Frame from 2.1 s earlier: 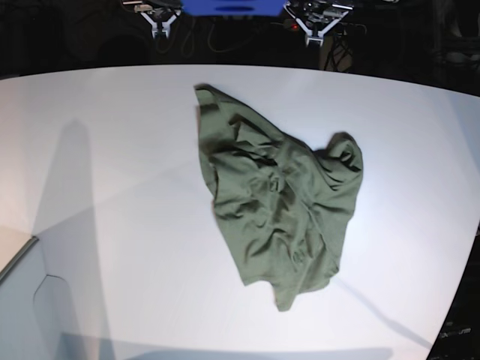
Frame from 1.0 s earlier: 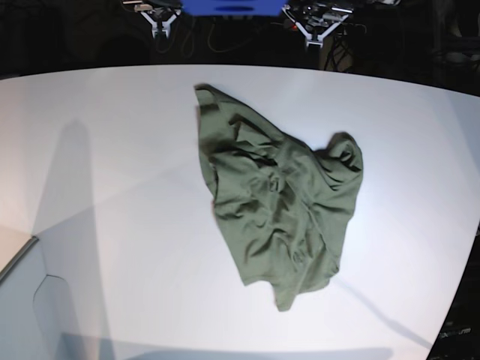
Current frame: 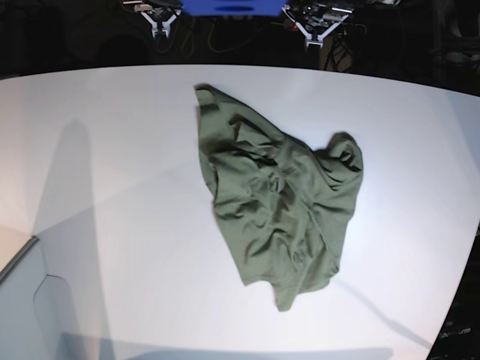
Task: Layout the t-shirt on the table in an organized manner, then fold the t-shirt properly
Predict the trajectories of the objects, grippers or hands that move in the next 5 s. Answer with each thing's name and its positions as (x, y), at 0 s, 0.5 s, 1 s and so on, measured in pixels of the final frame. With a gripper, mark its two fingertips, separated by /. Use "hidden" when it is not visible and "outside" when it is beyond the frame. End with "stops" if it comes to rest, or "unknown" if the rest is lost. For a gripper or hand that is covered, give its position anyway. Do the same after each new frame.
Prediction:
robot's left gripper: (309, 14)/(309, 14) (309, 14)/(309, 14) (316, 16)/(316, 16) (316, 16)/(316, 16) (317, 15)/(317, 15) (317, 15)/(317, 15) (317, 11)/(317, 11) (322, 6)/(322, 6) outside (328, 0)/(328, 0) outside

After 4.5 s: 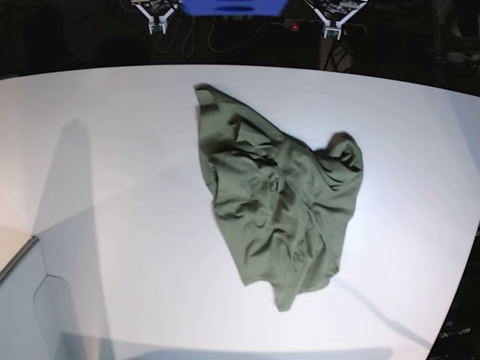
green t-shirt: (278, 195) (278, 195) (278, 195) (278, 195) (278, 195) (278, 195) (278, 195) (278, 195) (278, 195) (266, 193) (262, 192)
robot's left gripper: (328, 0)/(328, 0) outside (332, 7)/(332, 7) (340, 17)/(340, 17) (351, 29)/(335, 27) (383, 69)/(360, 68) (403, 140)/(370, 143) (438, 172)/(408, 182) (431, 144)/(403, 154) (432, 165)/(404, 176) (374, 215)/(345, 223)
robot's right gripper: outside outside outside (156, 3)/(155, 3) (140, 7)/(139, 7) (117, 54)/(116, 54) (184, 90)/(163, 93) (233, 110)/(209, 115) (233, 107)/(212, 112) (196, 112)/(194, 113) (171, 117)/(168, 117)

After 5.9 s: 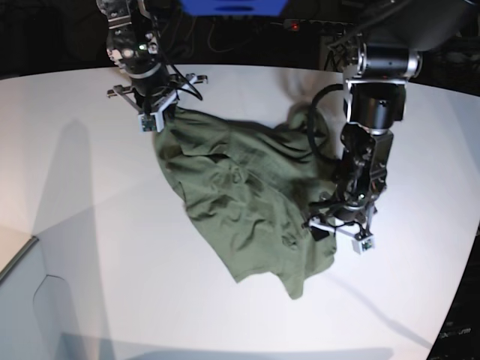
green t-shirt: (258, 191) (257, 191) (259, 195) (267, 190) (270, 186) (275, 177) stops
robot's left gripper: (346, 223)/(320, 234) (327, 227)/(323, 228) (339, 243)/(337, 243) (364, 242)/(362, 243) (367, 230)/(365, 230) (382, 187)/(380, 188) (403, 172)/(391, 179) (406, 177)/(394, 185) (409, 182)/(392, 194) (413, 178)/(393, 195) (407, 175)/(388, 191)
robot's right gripper: (171, 117)/(169, 117) (169, 117)/(167, 117) (169, 122)/(167, 122) (169, 123)/(167, 123) (169, 123)/(167, 123) (168, 124)/(166, 124) stops

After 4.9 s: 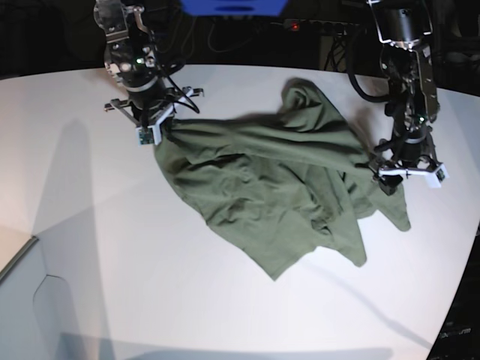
green t-shirt: (277, 175) (277, 175) (272, 174) (263, 174) (257, 175) stops
robot's left gripper: (407, 173)/(389, 190) (395, 182)/(395, 182) (412, 203)/(412, 203) (429, 191)/(429, 191) (418, 185)/(399, 205) (403, 189)/(384, 212) (398, 194)/(386, 209) (393, 197)/(386, 206) (394, 198)/(387, 206) (399, 205)/(390, 217) (399, 210)/(390, 221)
robot's right gripper: (167, 128)/(165, 128) (167, 128)/(165, 128) (162, 132)/(160, 132) (127, 149)/(125, 149) (128, 149)/(126, 149) (129, 149)/(127, 148) (129, 149)/(127, 149) (130, 145)/(128, 145) (130, 150)/(128, 150) (130, 154)/(127, 154) (130, 154)/(128, 154)

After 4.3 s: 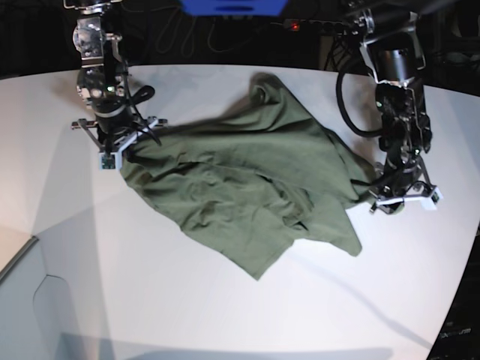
green t-shirt: (257, 175) (257, 175) (257, 175) (257, 175) (257, 175) (257, 175) (258, 175) (260, 174) (266, 173) (252, 172) (234, 172)
robot's left gripper: (396, 199)/(387, 210) (399, 211)/(390, 222) (401, 200)/(392, 212) (400, 201)/(391, 213) (398, 198)/(389, 210) (391, 192)/(382, 203) (392, 207)/(392, 207) (409, 203)/(408, 204) (443, 154)/(443, 154) (463, 130)/(463, 131) (411, 154)/(402, 170)
robot's right gripper: (130, 154)/(127, 154) (130, 154)/(128, 154) (130, 154)/(128, 154) (130, 154)/(128, 154) (130, 154)/(128, 154) (130, 153)/(128, 153) (130, 152)/(128, 152) (125, 156)/(123, 156) (106, 169)/(104, 169) (91, 177)/(89, 177) (92, 168)/(90, 168)

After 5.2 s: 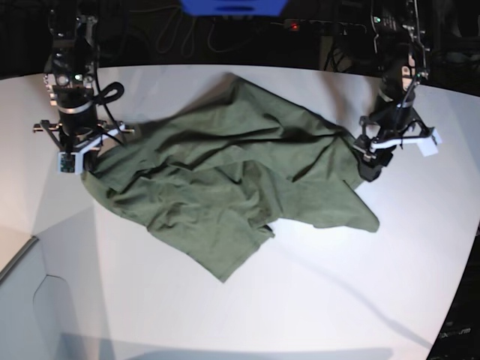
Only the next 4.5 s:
green t-shirt: (234, 172) (233, 172) (235, 171) (244, 171) (255, 177) (258, 253) (250, 309) (250, 331) (254, 346) (239, 320)
robot's left gripper: (385, 154)/(370, 176) (351, 164)/(341, 177) (368, 177)/(368, 178) (432, 154)/(431, 155) (446, 196)/(446, 197) (444, 314)/(443, 315) outside outside outside outside
robot's right gripper: (92, 167)/(90, 167) (93, 163)/(90, 163) (91, 163)/(89, 163) (80, 158)/(78, 158) (83, 190)/(81, 190) (78, 307)/(75, 306) outside outside outside outside

